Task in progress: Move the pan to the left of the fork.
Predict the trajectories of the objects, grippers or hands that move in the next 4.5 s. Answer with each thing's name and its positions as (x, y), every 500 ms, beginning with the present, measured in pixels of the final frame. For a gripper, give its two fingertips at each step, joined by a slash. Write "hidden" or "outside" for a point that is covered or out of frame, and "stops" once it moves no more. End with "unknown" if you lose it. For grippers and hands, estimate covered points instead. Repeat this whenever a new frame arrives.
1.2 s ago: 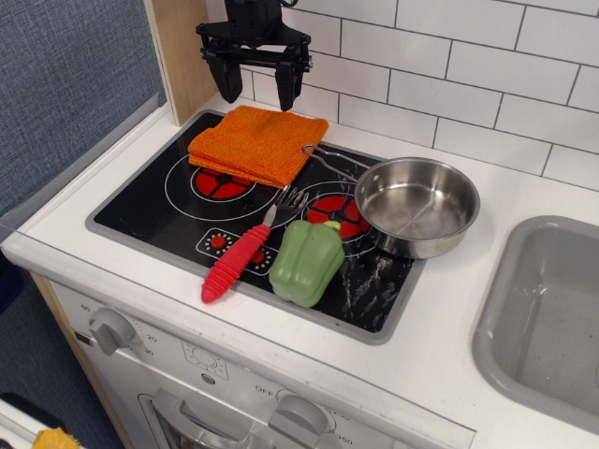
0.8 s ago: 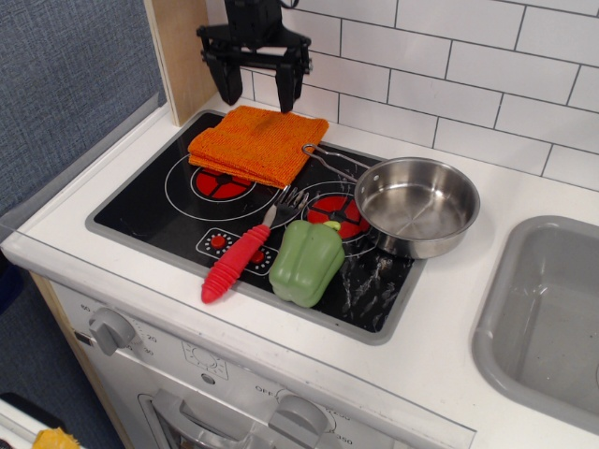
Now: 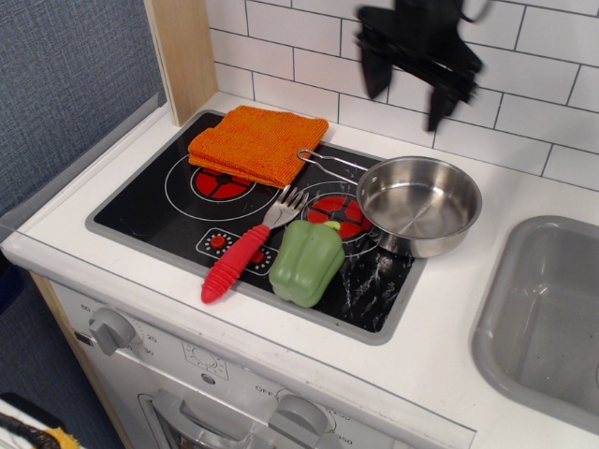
small steel pan: (416, 204) (416, 204) (416, 204) (432, 189) (447, 175) (335, 133) (224, 123) (159, 153) (147, 176) (164, 188)
black robot gripper: (373, 97)/(431, 131) (456, 185)/(512, 226) (438, 225)/(482, 259) (462, 215)/(492, 239) (487, 205)/(503, 219) (380, 161)/(393, 174) (272, 149)/(285, 161) (204, 181)/(217, 192) (187, 204)/(200, 215) (202, 216)/(215, 227)

